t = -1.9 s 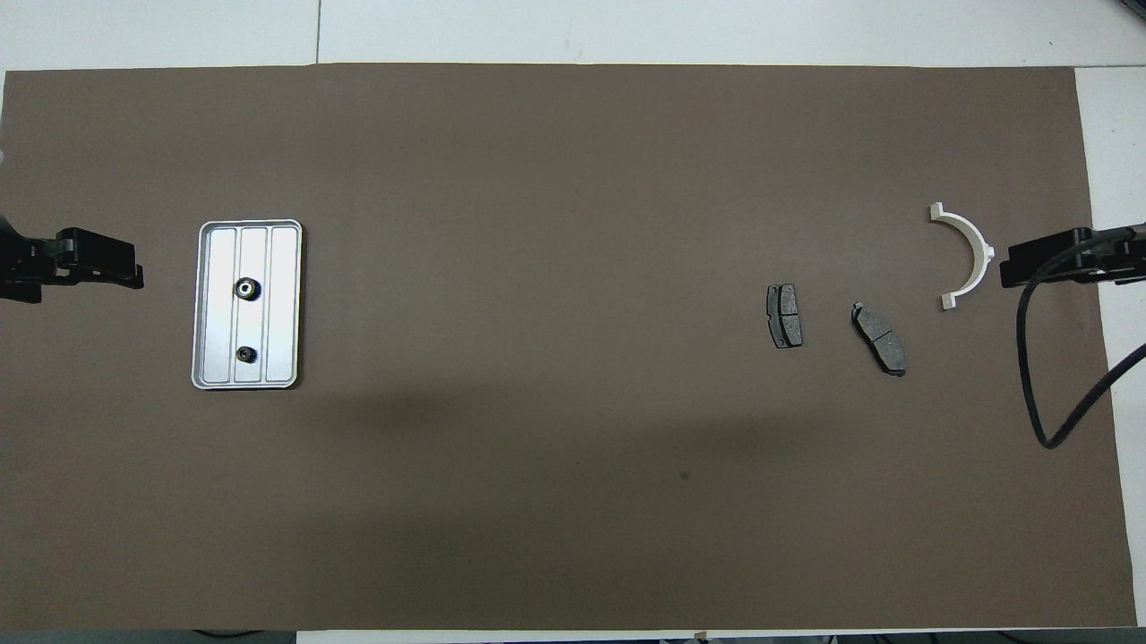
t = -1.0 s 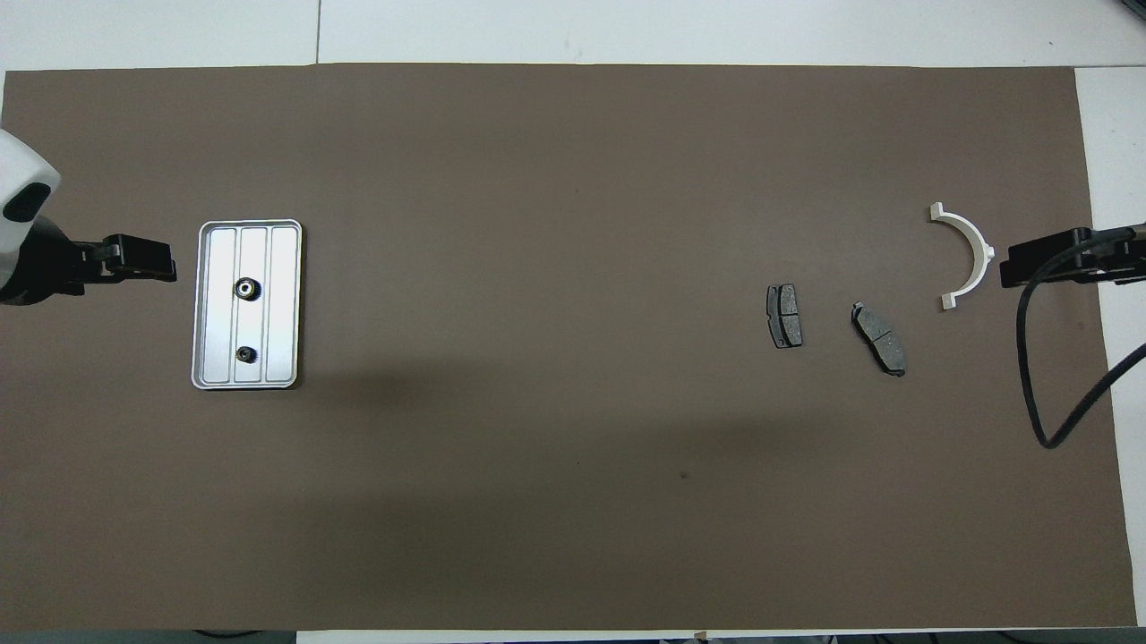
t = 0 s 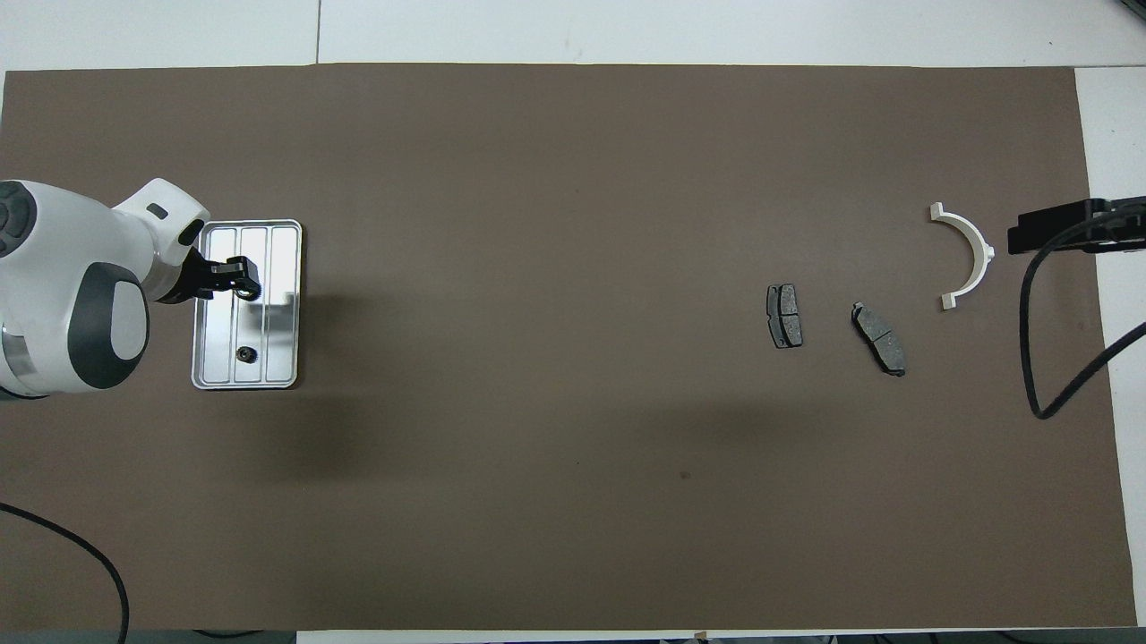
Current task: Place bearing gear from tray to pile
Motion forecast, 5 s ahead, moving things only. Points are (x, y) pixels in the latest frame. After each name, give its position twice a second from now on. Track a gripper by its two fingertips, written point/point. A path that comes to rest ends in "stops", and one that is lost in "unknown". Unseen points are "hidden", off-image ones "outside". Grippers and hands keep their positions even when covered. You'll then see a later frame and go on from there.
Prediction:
large black bearing gear: (247, 288) (247, 288) (247, 288) (247, 288) (293, 275) (394, 261) hidden hidden (526, 320) stops
robot's left gripper: (249, 280)/(209, 287) (251, 266)/(212, 273) (251, 271)/(212, 278) (255, 277)/(220, 284) (258, 273)/(235, 277) (445, 257)/(423, 268) (539, 300)/(518, 310) (532, 304)/(510, 314) (462, 276)/(401, 299) (296, 330)/(230, 335) (263, 345)/(205, 347)
robot's right gripper: (1124, 238)/(1017, 240) (1121, 241)/(1014, 243) (1119, 242)/(1013, 244) (1120, 241)/(1014, 243) (1111, 240)/(1004, 243) (1087, 240)/(981, 247) (1072, 259)/(968, 267) (1052, 283)/(947, 283) (1032, 293)/(927, 294) (908, 326)/(809, 317) (728, 339)/(645, 324)

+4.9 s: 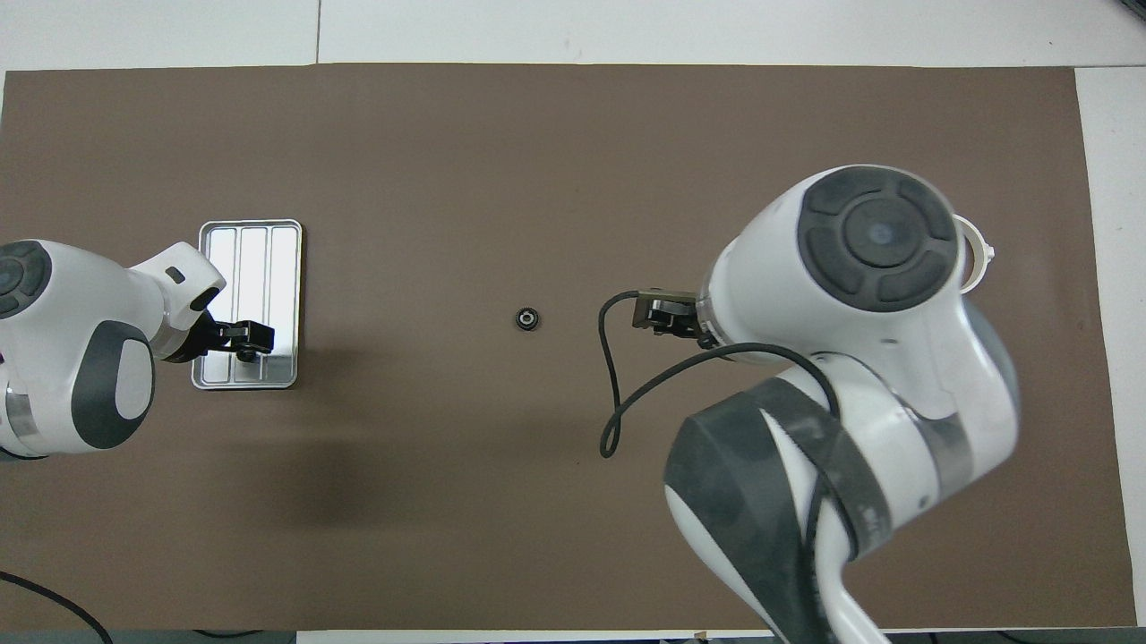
small black bearing gear: (245, 354) (245, 354) (245, 354) (245, 354) (245, 354) (248, 350) (263, 332) (277, 314) (285, 304) hidden hidden
robot's left gripper: (262, 342)/(202, 345) (265, 351)/(219, 354) (259, 346)/(214, 350) (257, 347)/(218, 351) (259, 350)/(223, 353) (255, 352)/(232, 354) (246, 348)/(230, 349) (230, 306)/(211, 309) (330, 300)/(312, 305) (534, 281)/(518, 288) (543, 300)/(529, 306)
robot's right gripper: (750, 339)/(665, 324) (626, 342)/(557, 322) (574, 331)/(513, 312) (559, 323)/(500, 304) (553, 323)/(500, 306) (550, 328)/(500, 312) (540, 322)/(513, 313) (538, 320)/(516, 314) (608, 272)/(583, 267) (799, 194)/(770, 197) (874, 169)/(849, 174)

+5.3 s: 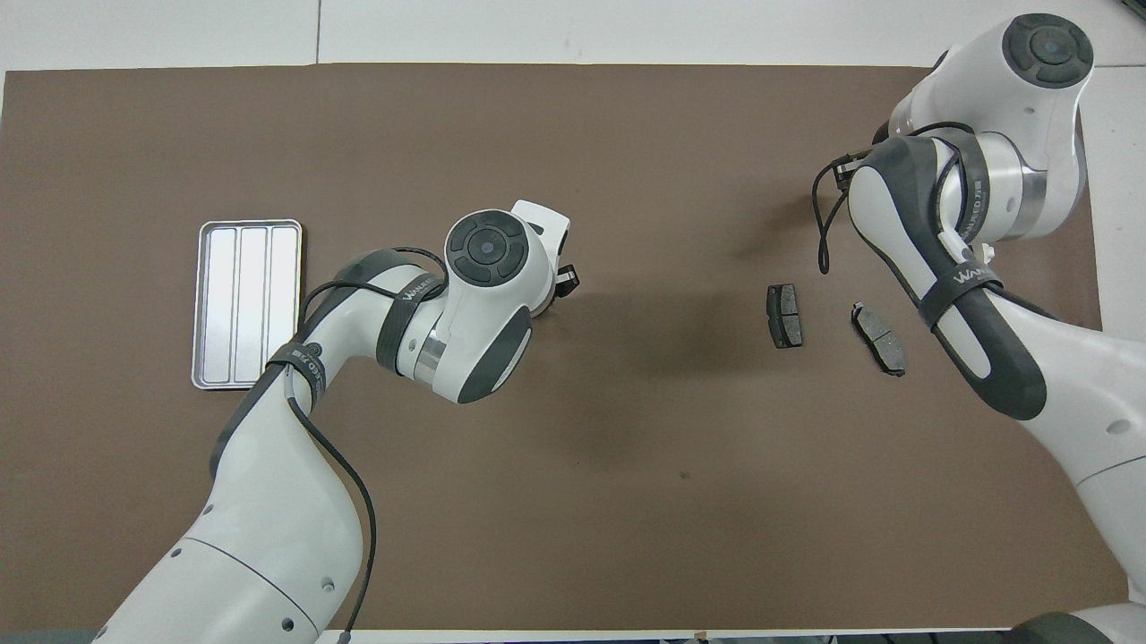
robot's left gripper: (542, 295)/(519, 305) (383, 229)/(315, 263) (182, 252)/(97, 287) (169, 256)/(82, 286) (172, 287)/(82, 310) (158, 306)/(64, 327) stops
robot's right gripper: (867, 178)/(844, 184) (853, 191)/(831, 196) (853, 194)/(828, 199) (841, 183)/(776, 199) (674, 270)/(600, 261) (572, 333)/(506, 319) (573, 320)/(512, 307) (570, 316)/(511, 303) (578, 309)/(519, 296) (571, 308)/(524, 297) (550, 301)/(534, 298)

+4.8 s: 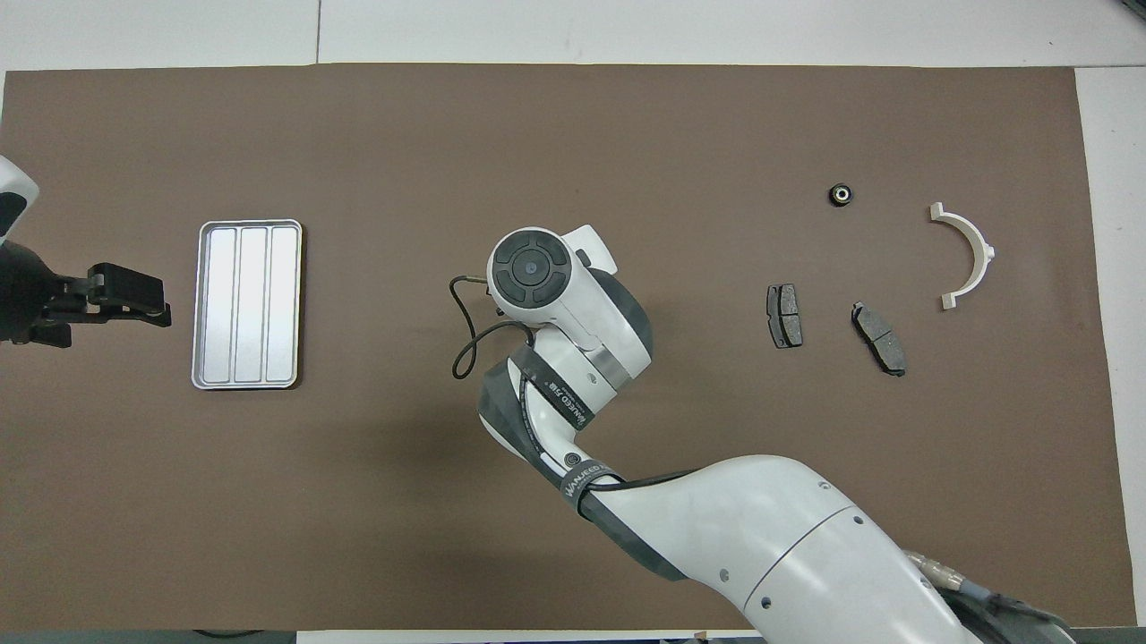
robot's right gripper: (560, 304)/(530, 297) (550, 302)/(535, 298) (604, 271)/(588, 269) (767, 187)/(749, 190) (785, 198)/(770, 201) (794, 197)/(761, 203) (816, 178)/(754, 189) (837, 157)/(771, 169) (921, 176)/(841, 187) (1058, 241)/(957, 245) (1115, 287)/(1007, 286)

